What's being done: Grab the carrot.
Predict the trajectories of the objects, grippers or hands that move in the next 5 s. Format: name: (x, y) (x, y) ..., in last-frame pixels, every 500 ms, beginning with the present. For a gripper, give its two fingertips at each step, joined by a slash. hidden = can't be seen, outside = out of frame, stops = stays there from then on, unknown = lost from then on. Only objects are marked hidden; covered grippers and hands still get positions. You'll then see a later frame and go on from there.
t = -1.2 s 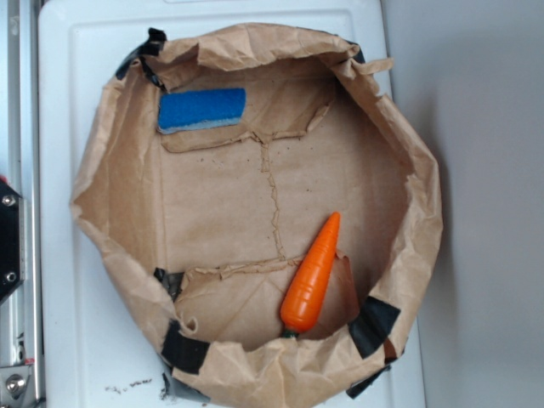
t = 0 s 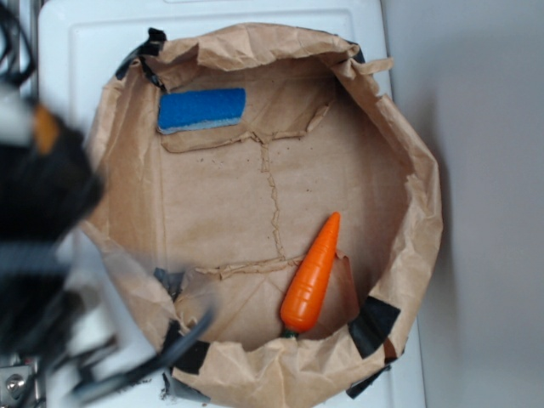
orange plastic carrot: (311, 277) (311, 277) (311, 277) (311, 277) (311, 277) (311, 277) (311, 277) (311, 277) (313, 277) (319, 277) (324, 277)
black robot gripper: (72, 285)/(47, 336) (150, 182)/(114, 221) (228, 79)/(181, 106) (191, 83)/(149, 115) (132, 151)/(98, 193) (198, 185)/(164, 229) (271, 205)/(237, 252) (310, 225)/(279, 272) (331, 237)/(312, 280) (326, 245)/(331, 284) (321, 253)/(350, 287)

